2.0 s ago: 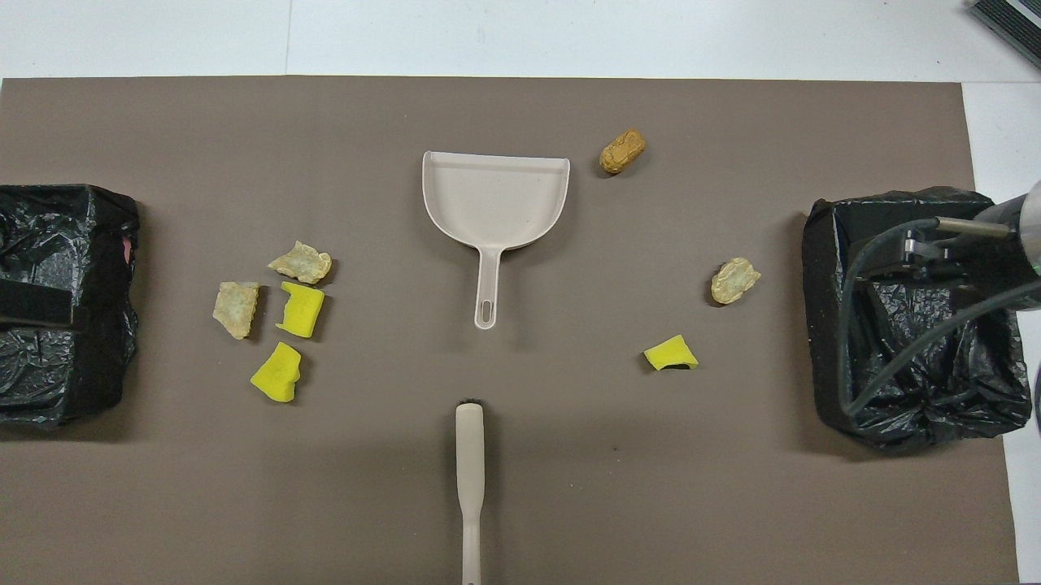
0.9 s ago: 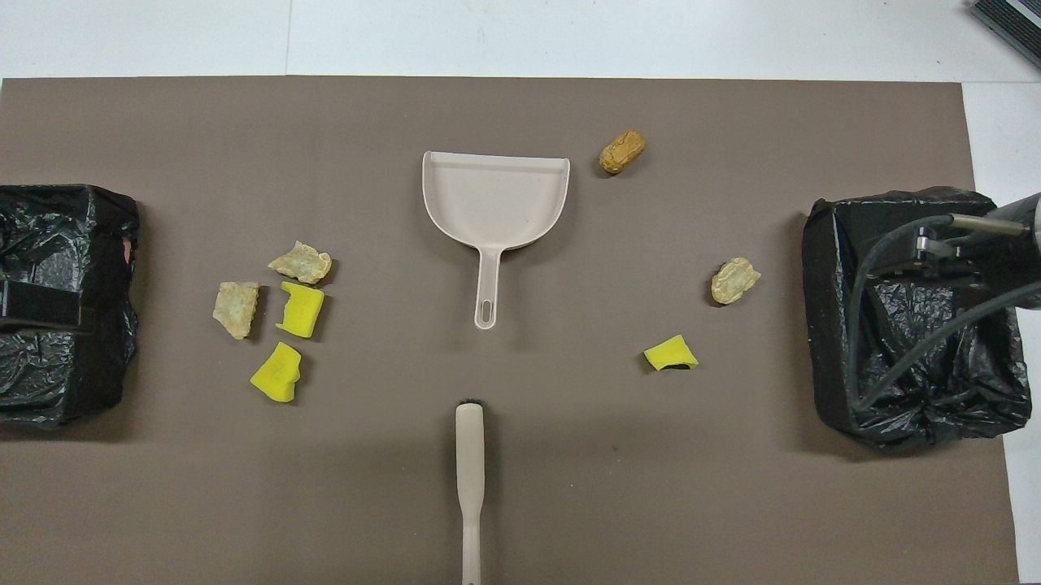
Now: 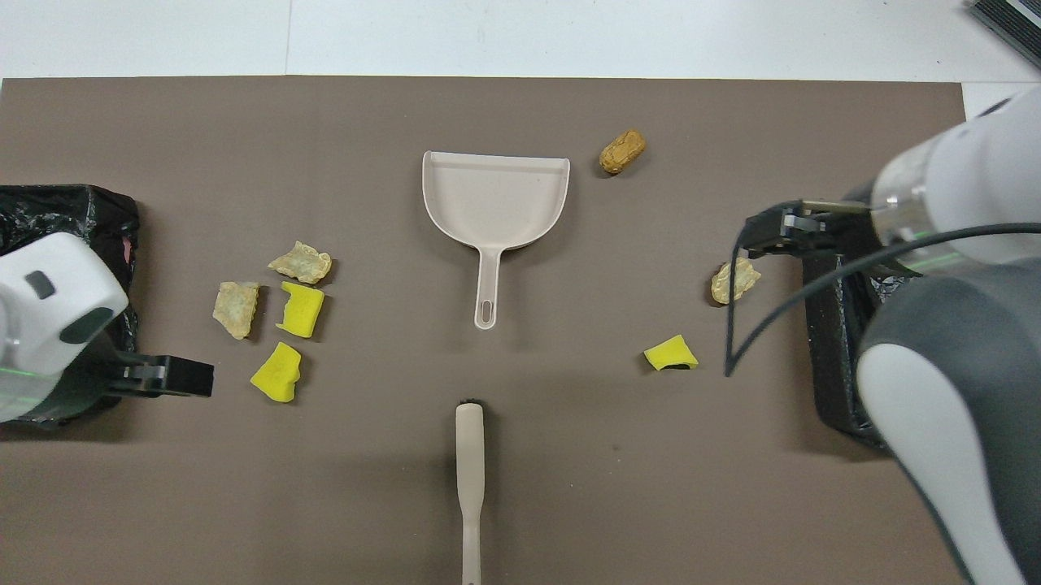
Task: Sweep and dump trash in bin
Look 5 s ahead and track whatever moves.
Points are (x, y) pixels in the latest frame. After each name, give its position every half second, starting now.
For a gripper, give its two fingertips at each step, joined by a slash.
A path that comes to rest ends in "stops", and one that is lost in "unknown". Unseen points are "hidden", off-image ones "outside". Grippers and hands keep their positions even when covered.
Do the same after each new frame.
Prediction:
beige dustpan: (494, 215) (494, 215) (494, 215) (494, 215) (494, 215) (494, 212) (489, 207) (476, 212) (474, 236) (498, 263) (511, 270)
beige hand brush: (470, 494) (470, 494) (470, 494) (470, 494) (470, 494) (464, 491) (417, 472) (300, 427) (171, 366) (158, 325) (204, 327)
robot's left gripper: (206, 384)/(118, 382) (360, 447)/(282, 445) (438, 529)/(367, 525) (492, 559)/(427, 558) (508, 562)/(445, 561) (476, 564)/(458, 564) (432, 545)/(414, 545) (310, 498)/(290, 500) (160, 434)/(141, 437) (163, 388)/(145, 392) (208, 387)/(190, 390)
robot's right gripper: (836, 259)/(749, 247) (621, 249)/(552, 237) (531, 246)/(469, 237) (512, 258)/(452, 252) (518, 275)/(462, 271) (504, 280)/(484, 278) (508, 273)/(488, 275) (535, 263)/(518, 274) (550, 257)/(541, 275) (578, 243)/(578, 263) (584, 241)/(587, 261)

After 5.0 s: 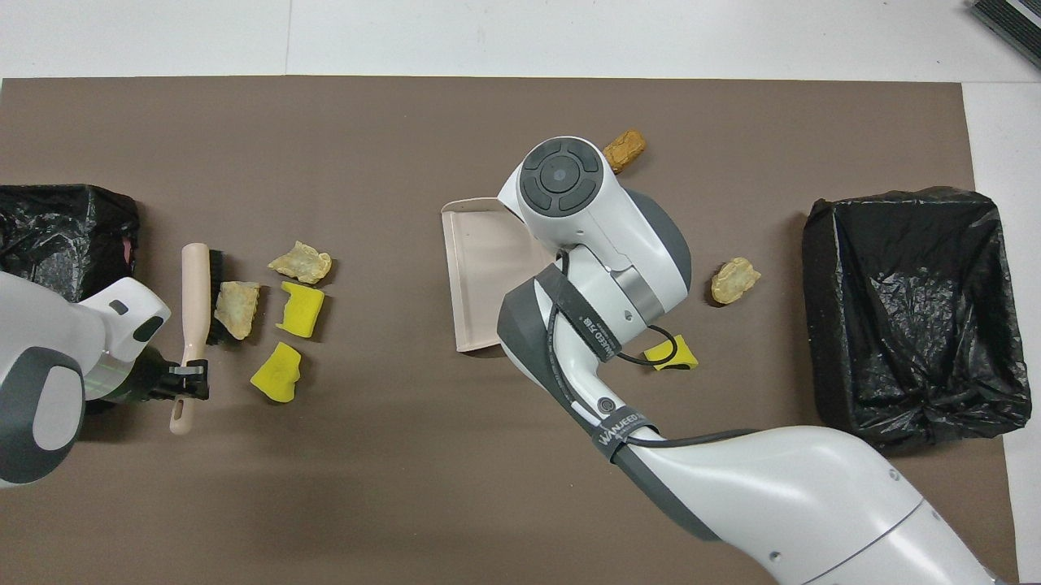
beige dustpan: (511, 270) (511, 270) (504, 263) (501, 260) (496, 261) (489, 264) stops
beige hand brush: (195, 328) (285, 315) (390, 323) (417, 322) (294, 368) (216, 409) (272, 415) (335, 373) (407, 338) (404, 324) (370, 275)
pale crumpled food scrap: (301, 262) (330, 244) (421, 227) (423, 224) (421, 228) (417, 233) (415, 236) (415, 236) (415, 234) (420, 226) (421, 227)
bread chunk with brown crust: (237, 309) (324, 291) (429, 297) (460, 297) (456, 297) (450, 300) (449, 302) (449, 302) (474, 298) (481, 295) (483, 295)
notched yellow sponge piece: (301, 309) (362, 299) (466, 302) (505, 278) (503, 276) (497, 279) (496, 281) (496, 281) (504, 278) stops
yellow sponge piece: (278, 372) (278, 372) hidden hidden hidden (279, 372) (294, 364) (366, 330) (438, 299) (456, 296) (453, 297)
robot's left gripper: (202, 389)/(184, 391) (290, 375)/(274, 376) (395, 383)/(379, 383) (427, 385)/(411, 386) (304, 400)/(287, 411) (251, 462)/(235, 475) (311, 460)/(295, 471) (360, 424)/(344, 431) (433, 391)/(417, 396) (421, 394)/(405, 395) (364, 332)/(347, 333)
robot's right gripper: (584, 241)/(587, 261) (585, 242)/(587, 262) (579, 247)/(579, 267) (575, 246)/(574, 266) (573, 244)/(571, 264) (563, 250)/(563, 269) stops

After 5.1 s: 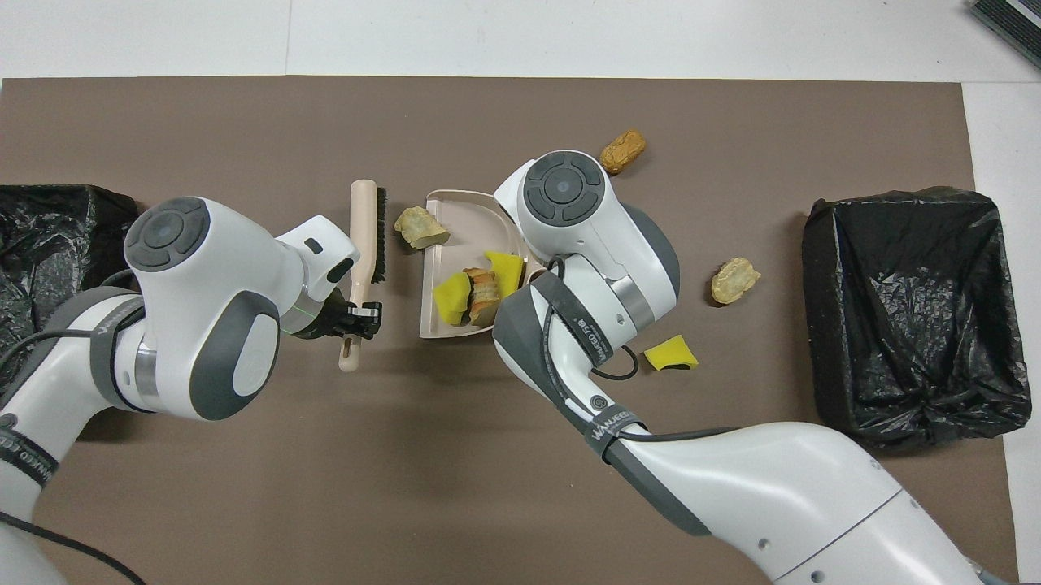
beige dustpan: (486, 268) (486, 267) (486, 264) (487, 258) (520, 243) (619, 245) (792, 270) (960, 322) (1026, 348) (1022, 327) (1000, 306)
beige hand brush: (363, 265) (401, 290) (410, 286) (367, 281) (323, 301) (324, 334) (376, 374) (433, 410) (438, 428) stops
pale crumpled food scrap: (421, 228) (444, 240) (458, 247) (465, 243) (499, 227) (597, 228) (767, 254) (937, 304) (1007, 330) (1003, 309) (965, 294)
bread chunk with brown crust: (483, 296) (483, 296) (484, 294) (488, 287) (523, 276) (625, 284) (796, 311) (967, 361) (1032, 386) (1029, 362) (982, 347)
notched yellow sponge piece: (506, 273) (506, 273) (506, 272) (509, 268) (544, 256) (647, 261) (820, 286) (974, 323) hidden hidden (1017, 315)
yellow sponge piece: (452, 297) (452, 296) (456, 294) (457, 286) (489, 273) (588, 281) (763, 312) (940, 366) (1007, 394) (1004, 370) (940, 348)
robot's left gripper: (367, 328)/(350, 329) (405, 352)/(389, 352) (423, 354)/(406, 355) (378, 347)/(359, 349) (324, 377)/(305, 379) (334, 405)/(314, 408) (395, 440)/(376, 443) (450, 473)/(432, 475) (452, 489)/(435, 491) (457, 486)/(427, 490) (463, 476)/(408, 484)
robot's right gripper: (564, 252)/(563, 271) (564, 252)/(564, 271) (565, 252)/(564, 271) (568, 247)/(566, 266) (594, 233)/(592, 253) (718, 238)/(716, 261) (903, 258)/(904, 282) outside outside outside outside

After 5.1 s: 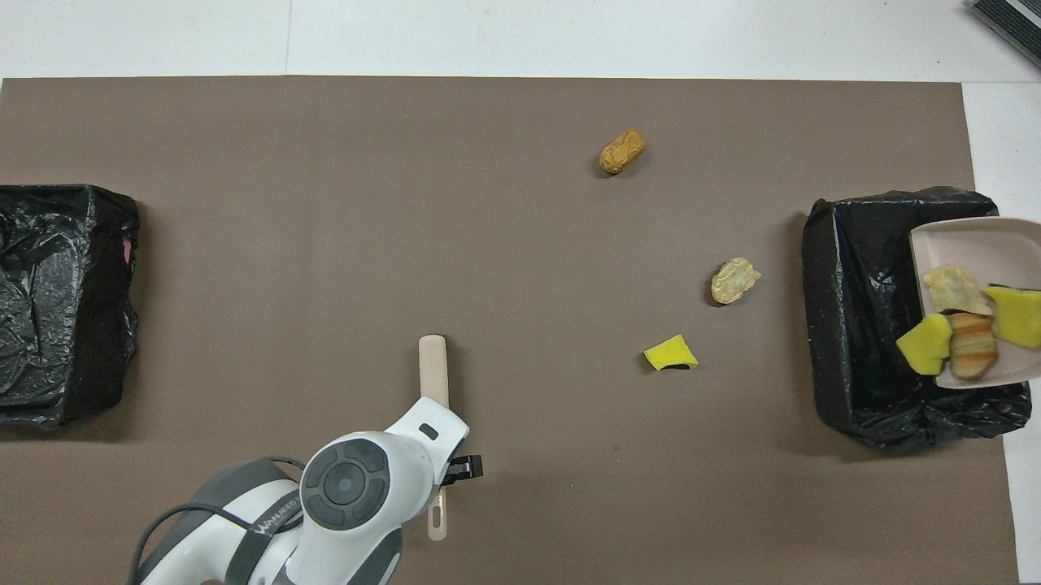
beige dustpan: (996, 302) (979, 299) (995, 293) (1009, 287) (964, 268) (802, 204) (644, 133) (555, 126) (487, 158) (434, 187) (423, 191)
pale crumpled food scrap: (956, 291) (897, 288) stops
bread chunk with brown crust: (971, 345) (931, 338) (927, 350) stops
notched yellow sponge piece: (1017, 315) (972, 307) (942, 306) (906, 302) stops
yellow sponge piece: (926, 345) (887, 338) stops
robot's left gripper: (462, 466)/(401, 476) (397, 388)/(332, 404) (277, 357)/(204, 369) (183, 340)/(99, 354) (130, 293)/(38, 309) (107, 288)/(11, 303) stops
robot's right gripper: outside outside outside outside outside (907, 251)/(890, 276) (719, 202)/(698, 217) (597, 201)/(575, 206) (495, 236)/(474, 237) (449, 260)/(429, 261) (441, 263)/(421, 263)

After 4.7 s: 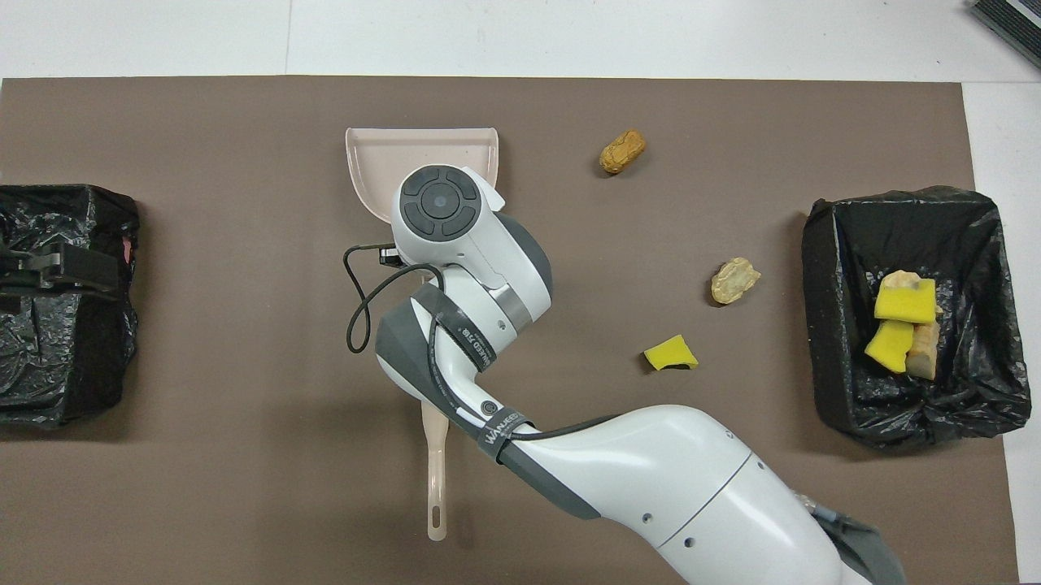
beige dustpan: (423, 190) (423, 192) (423, 194) (423, 197) (423, 197) (423, 197) (423, 197) (429, 197) (423, 189) (368, 166) (331, 209)
beige hand brush: (434, 429) (434, 429) (434, 429) (434, 429) hidden (434, 429) (434, 429) (434, 428) (451, 419) (524, 389) (642, 362)
robot's left gripper: (110, 287)/(14, 300) (108, 286)/(12, 300) (108, 286)/(12, 299) (144, 241)/(56, 253) (322, 227)/(247, 239) (442, 255)/(379, 259) (468, 272)/(409, 276) (456, 284)/(427, 286) (436, 273)/(414, 273) (343, 255)/(319, 250) (233, 287)/(216, 272)
robot's right gripper: (441, 262)/(422, 263) (441, 263)/(421, 263) (451, 261)/(416, 262) (457, 312)/(404, 310) (459, 412)/(399, 415) (468, 468)/(416, 473) (467, 492)/(420, 497) (455, 492)/(421, 496) (451, 486)/(433, 487) (525, 459)/(506, 457) (648, 436)/(629, 432)

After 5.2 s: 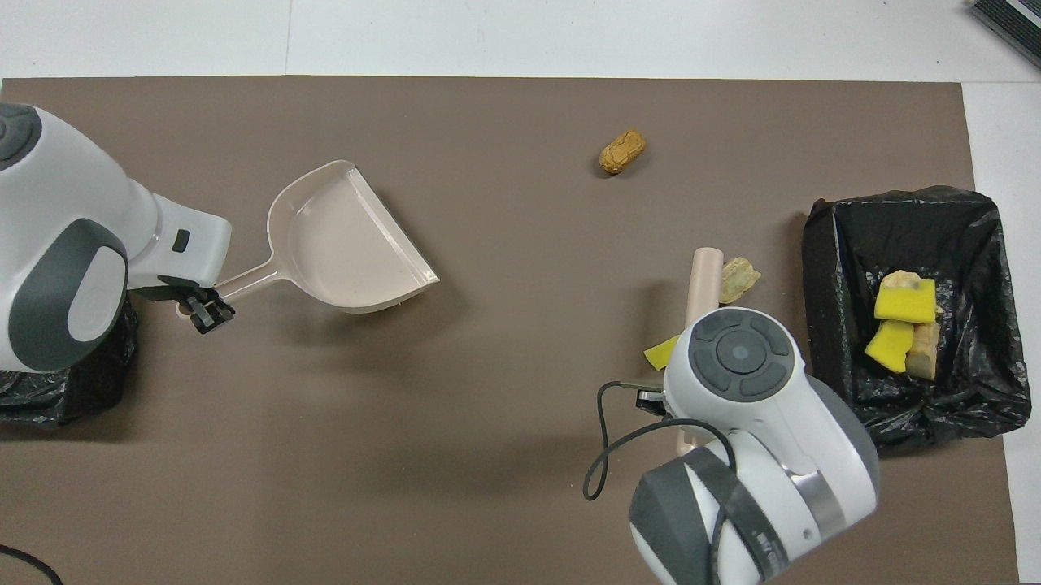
beige dustpan: (335, 247) (388, 296) (399, 297) (429, 319) (429, 337) (428, 350) (431, 354) (436, 358) (438, 359) (433, 347) (426, 331)
beige hand brush: (696, 346) (765, 327) (759, 333) (714, 343) (607, 340) hidden hidden (613, 419) (539, 382) (525, 346) (558, 290)
small yellow sponge wedge: (670, 353) (670, 353) (670, 353) (670, 353) hidden (595, 367) (595, 367) (591, 365) (508, 340) (452, 317) (437, 304)
pale oval food scrap: (735, 281) (735, 281) (732, 283) (703, 286) (589, 291) (573, 290) (569, 289) (569, 289) (550, 268) (541, 270) (539, 274)
robot's left gripper: (224, 312)/(212, 293) (278, 353)/(269, 333) (286, 353)/(276, 333) (320, 368)/(313, 347) (320, 385)/(314, 364) (316, 402)/(310, 381) (317, 399)/(311, 377) (326, 403)/(320, 381) stops
robot's right gripper: (699, 416)/(679, 412) (775, 393)/(755, 391) (776, 393)/(757, 393) (725, 408)/(707, 408) (611, 403)/(594, 403) (616, 398)/(597, 398) (670, 456)/(651, 453) (628, 506)/(610, 502) (539, 447)/(522, 444) (473, 461)/(455, 459) (570, 363)/(552, 363)

